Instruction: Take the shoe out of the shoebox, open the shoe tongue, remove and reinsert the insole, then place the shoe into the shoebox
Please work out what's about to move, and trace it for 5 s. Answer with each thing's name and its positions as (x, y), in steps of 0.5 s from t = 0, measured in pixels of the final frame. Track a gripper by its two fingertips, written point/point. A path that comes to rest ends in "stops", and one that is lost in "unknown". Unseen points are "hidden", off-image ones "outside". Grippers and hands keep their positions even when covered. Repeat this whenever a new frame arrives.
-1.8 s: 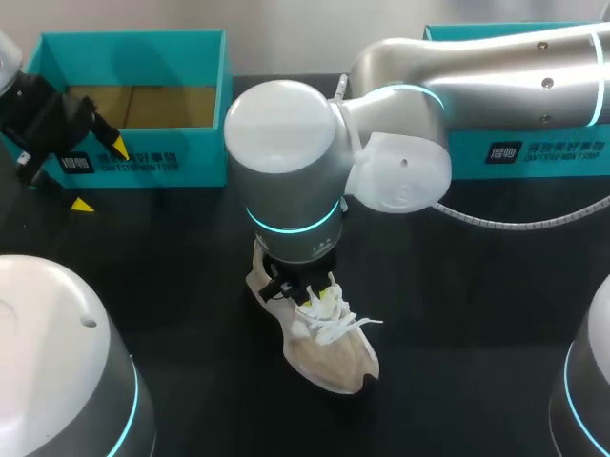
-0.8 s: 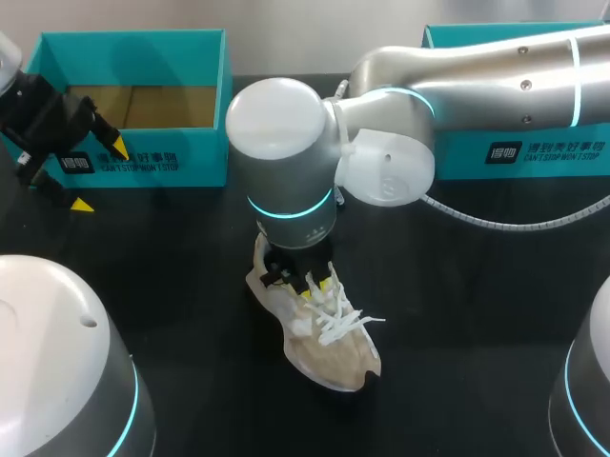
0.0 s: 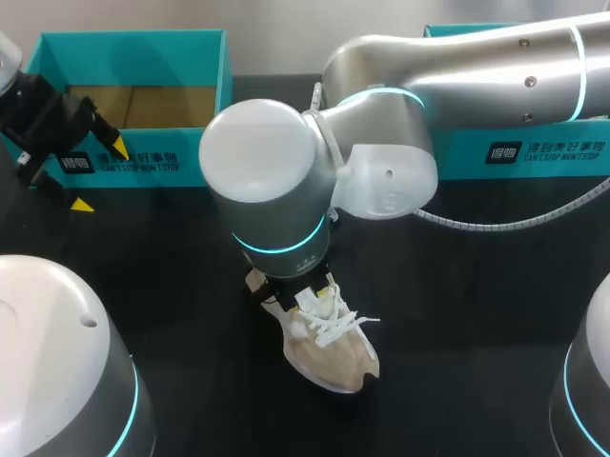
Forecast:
robot's right gripper: (296, 310)/(313, 300) (307, 304)/(322, 295) (311, 299)/(325, 292) (297, 296)/(312, 287) (317, 300)/(327, 294) (314, 307)/(322, 302) (303, 302)/(311, 297) (296, 301)/(307, 294) (298, 300)/(307, 295) (303, 294)/(314, 287) (310, 302)/(319, 297)

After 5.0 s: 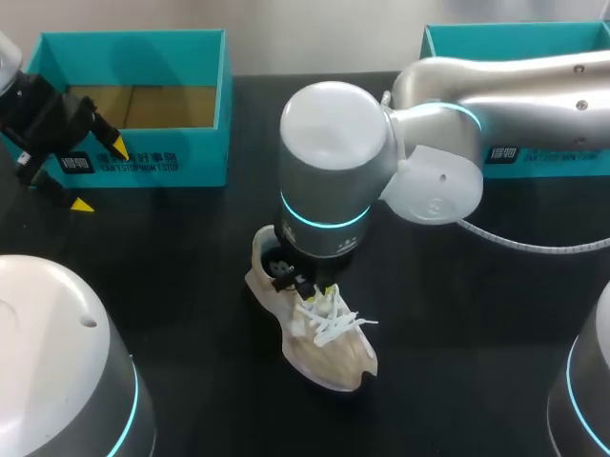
robot's right gripper: (310, 302)/(319, 297) (300, 308)/(308, 303) (294, 303)/(303, 296) (296, 299)/(304, 293) (290, 294)/(299, 288) (287, 278)/(297, 271) (279, 275)/(288, 267) (279, 283)/(288, 274) (274, 290)/(288, 275) (269, 296)/(299, 263) (275, 299)/(311, 266)

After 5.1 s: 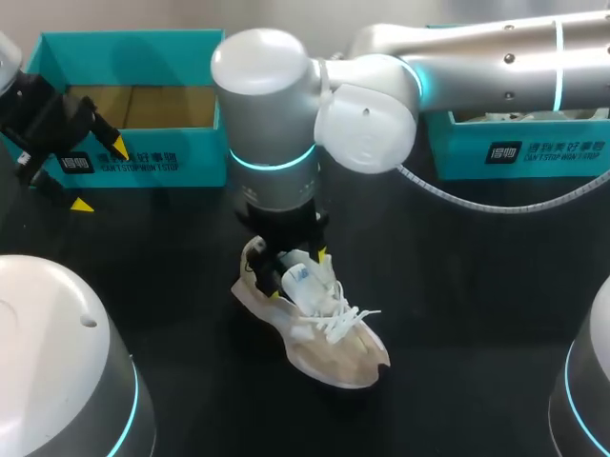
robot's right gripper: (277, 302)/(313, 268) (278, 299)/(318, 271) (273, 313)/(310, 281) (267, 315)/(302, 281) (272, 312)/(308, 275) (300, 299)/(312, 280) (284, 311)/(293, 292) (275, 311)/(287, 291) (274, 311)/(291, 270) (273, 294)/(277, 246) (265, 296)/(251, 245)

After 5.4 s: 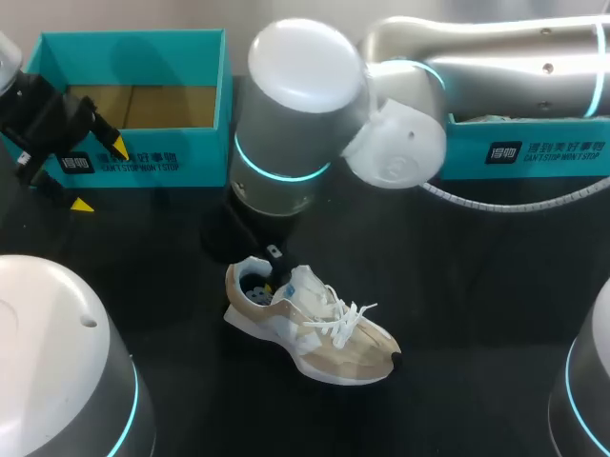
beige sneaker with white laces: (312, 321) (312, 321) (312, 321) (312, 321) (312, 321) (311, 320) (317, 322) (343, 283) (368, 245) (384, 240) (427, 195)
robot's right gripper: (268, 289)/(237, 246) (252, 285)/(213, 250) (255, 281)/(215, 253) (259, 289)/(218, 262) (254, 294)/(214, 270) (242, 291)/(229, 283) (247, 281)/(240, 275) (285, 227)/(279, 220) (310, 188)/(304, 180) (314, 187)/(308, 179) (368, 143)/(363, 136)

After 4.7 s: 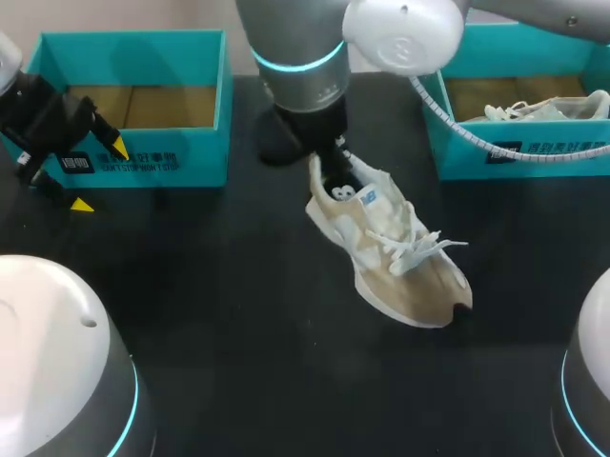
beige sneaker with white laces: (389, 238) (447, 171) (488, 121) (492, 113) (551, 34) (553, 16) (571, 10) (588, 5) (589, 5) (589, 6) (564, 7)
robot's right gripper: (327, 183)/(322, 175) (392, 118)/(387, 111) (441, 60)/(435, 52) (441, 59)/(436, 51) outside outside outside outside outside outside outside

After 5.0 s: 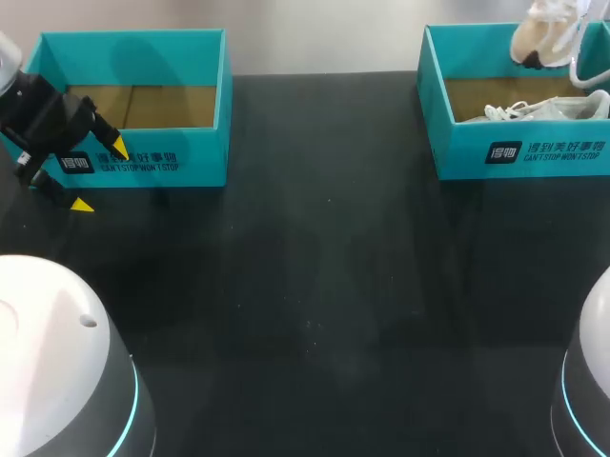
beige sneaker with white laces: (562, 7) (559, 7) (545, 8) (540, 9) (539, 13) (535, 18) (533, 21) (530, 21) (538, 11) (539, 15) (539, 24)
robot's right gripper: outside outside outside outside outside (608, 18)/outside (608, 18)/outside (603, 25)/outside outside outside outside

